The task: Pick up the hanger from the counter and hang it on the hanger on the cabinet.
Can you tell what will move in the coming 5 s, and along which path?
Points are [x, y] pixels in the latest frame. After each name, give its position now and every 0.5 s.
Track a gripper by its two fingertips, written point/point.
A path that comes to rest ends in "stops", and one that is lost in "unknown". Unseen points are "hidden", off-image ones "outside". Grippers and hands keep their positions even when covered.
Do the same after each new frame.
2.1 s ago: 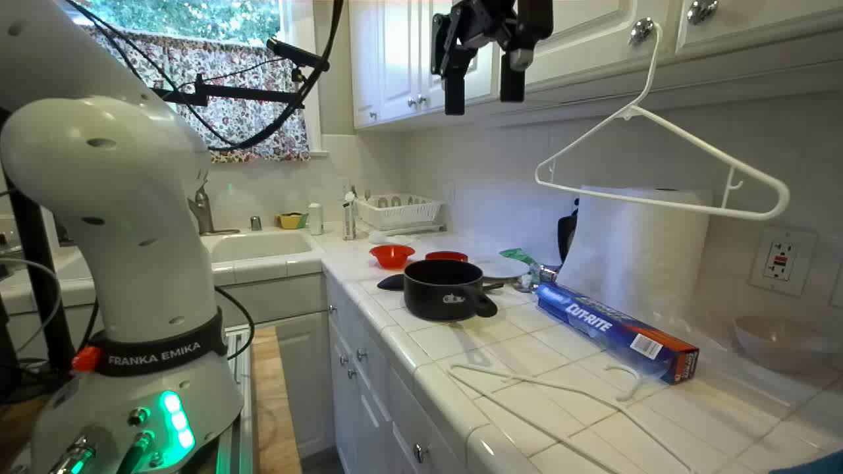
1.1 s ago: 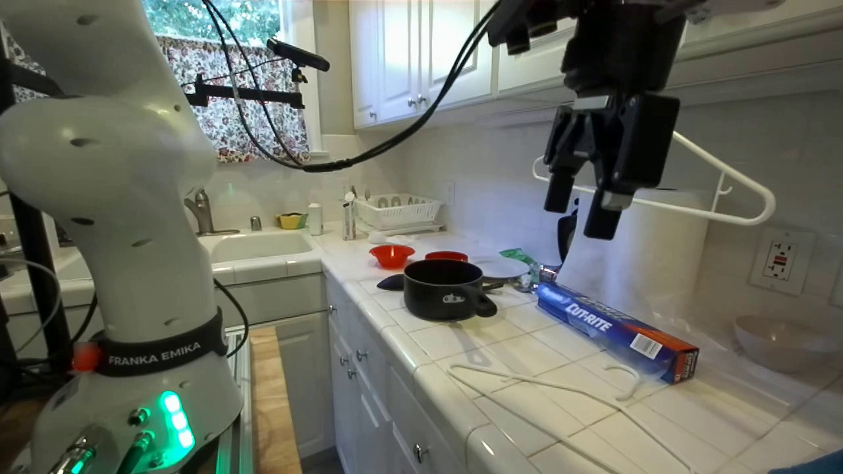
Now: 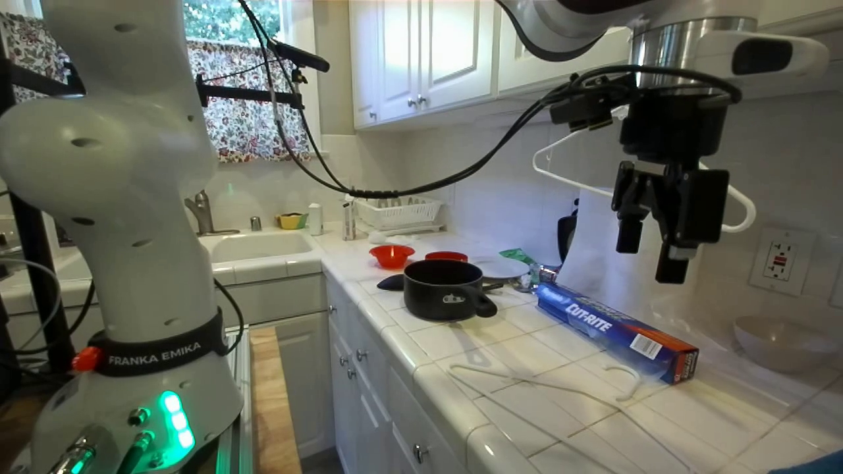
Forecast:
white plastic hanger: [582, 421] [582, 421] [582, 421] [582, 421] [582, 421] [582, 421] [582, 421] [583, 425] [587, 436] [607, 416] [627, 395]
white plastic hanger: [639, 153] [677, 142] [640, 150] [680, 141] [639, 149] [681, 141] [645, 147] [667, 144] [642, 147] [651, 146] [659, 144]
gripper: [670, 282]/[630, 255] [648, 295]/[631, 268] [660, 345]/[663, 314] [643, 375]/[657, 340] [622, 399]/[634, 361] [621, 427]/[635, 387] [632, 441]/[647, 401] [641, 447]/[651, 419] [648, 439]/[650, 434] [653, 433]/[654, 428] [682, 393]/[684, 389]

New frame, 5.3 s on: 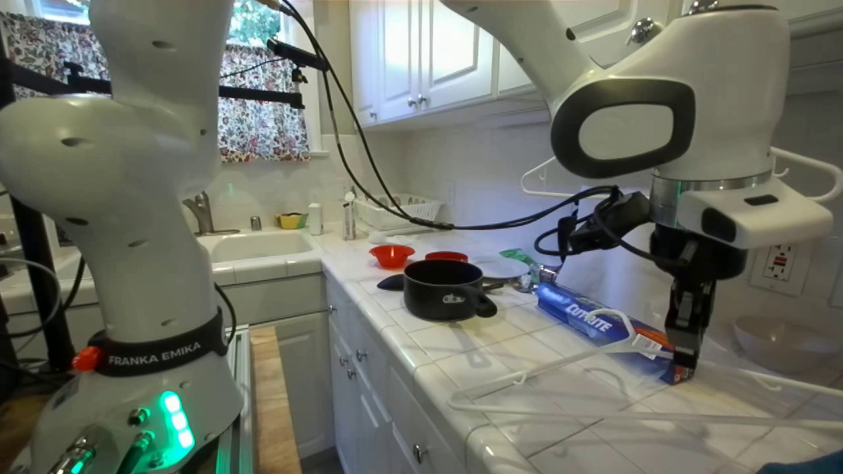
white plastic hanger: [640, 382] [647, 335] [655, 288] [661, 244] [664, 232] [667, 221] [670, 213] [675, 228] [679, 241] [676, 244] [668, 251]
white plastic hanger: [664, 144] [658, 145] [653, 146] [648, 147] [653, 147] [657, 146] [661, 145] [660, 146] [658, 146] [648, 146] [628, 143]
gripper: [685, 365]/[686, 361] [692, 326]/[693, 322] [699, 268]/[700, 264] [697, 209]/[697, 205] [695, 179]/[695, 174] [701, 164]/[701, 159] [708, 175]/[710, 170] [726, 200]/[729, 195] [730, 212]/[733, 207] [721, 216]/[724, 211] [706, 227]/[709, 223]

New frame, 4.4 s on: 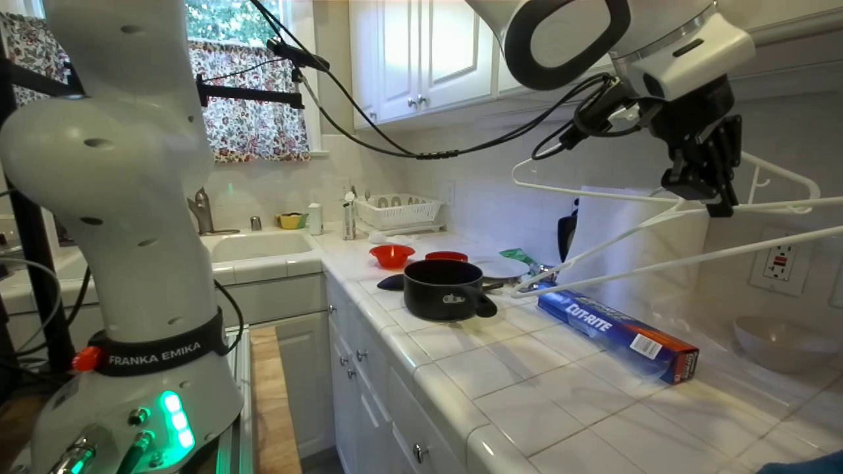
white plastic hanger: [677, 242] [670, 250] [664, 265] [665, 337] [678, 336] [689, 334] [668, 331] [655, 329] stops
white plastic hanger: [652, 146] [631, 144] [618, 142] [614, 142] [615, 143] [616, 143] [611, 142] stops
gripper: [724, 214]/[727, 210] [708, 225]/[712, 221] [698, 233]/[702, 229] [688, 242]/[705, 223] [678, 243]/[714, 205] [682, 232]/[719, 192] [676, 229]/[706, 191] [670, 230]/[685, 195] [665, 236]/[673, 203] [650, 271]/[667, 238] [643, 311]/[672, 279]

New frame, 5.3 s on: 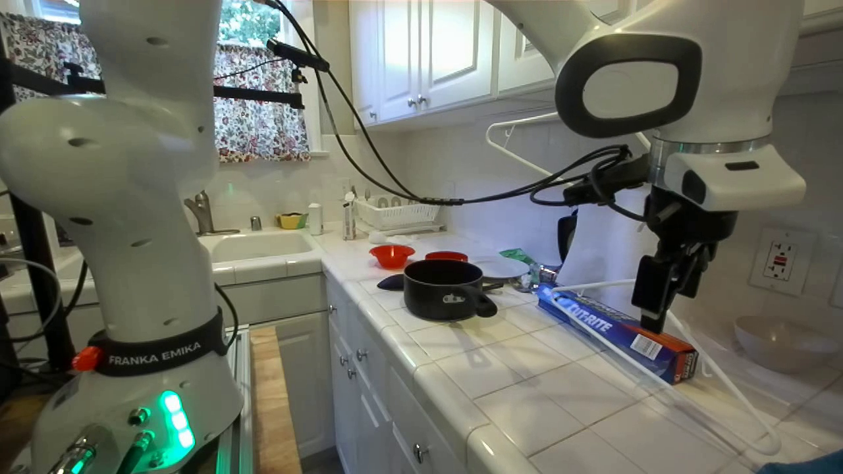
white plastic hanger: [659, 330] [659, 330] [659, 330] [659, 330] [650, 325] [648, 320] [641, 302] [633, 281] [631, 273] [620, 258] [611, 259]
white plastic hanger: [609, 141] [609, 141] [609, 141] [609, 141] [595, 136] [592, 135] [604, 137] [619, 141] [616, 142] [646, 146] [663, 146]
gripper: [652, 330]/[684, 297] [679, 341]/[704, 315] [696, 347]/[704, 337] [690, 354]/[708, 333] [694, 346]/[698, 342] [695, 340]/[697, 336] [692, 321]/[695, 318] [681, 299]/[685, 297] [677, 292]/[681, 290] [659, 272]/[663, 271] [644, 275]/[649, 275]

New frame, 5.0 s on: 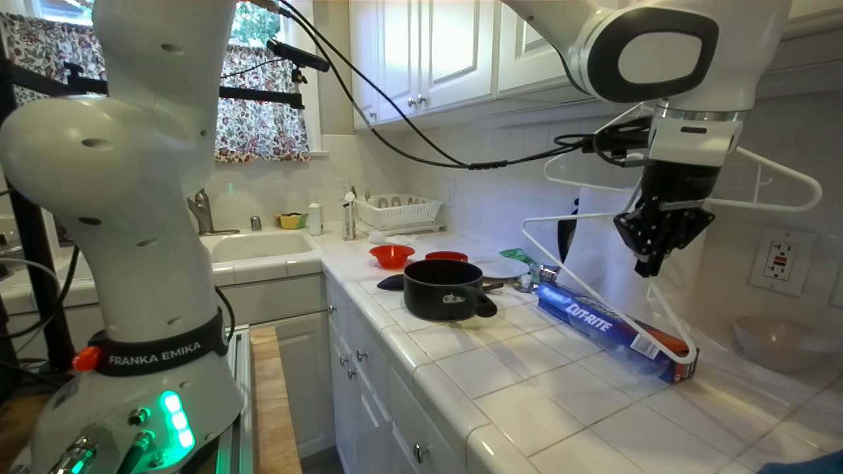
white plastic hanger: [611, 259] [600, 266] [590, 275] [588, 285] [601, 292] [616, 298] stops
gripper: [644, 275]/[649, 275] [631, 283]/[636, 283] [617, 294]/[622, 295] [615, 303]/[621, 303] [606, 300]/[633, 303] [597, 274]/[654, 279] [585, 264]/[645, 269] [562, 257]/[624, 263] [546, 241]/[611, 246] [536, 233]/[598, 234] [542, 225]/[586, 218]

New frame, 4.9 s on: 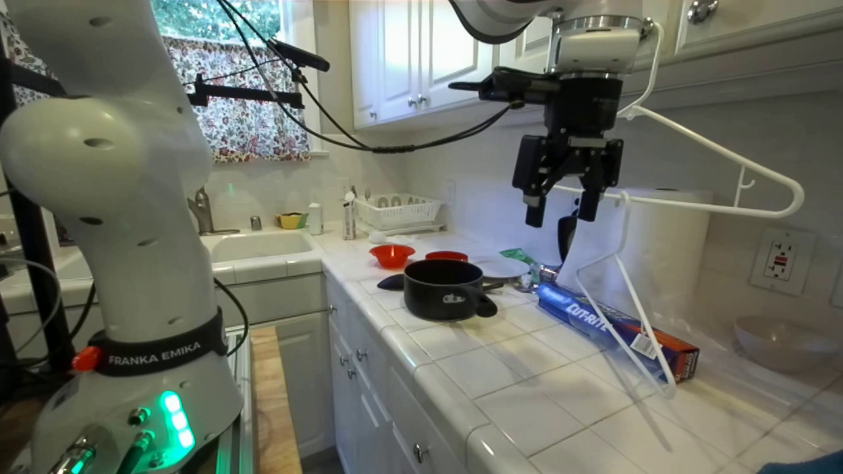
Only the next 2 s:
gripper: [537, 227]/[586, 222] [562, 227]/[587, 217] [612, 220]/[604, 209] [641, 209]/[605, 198] [616, 192]/[576, 178]

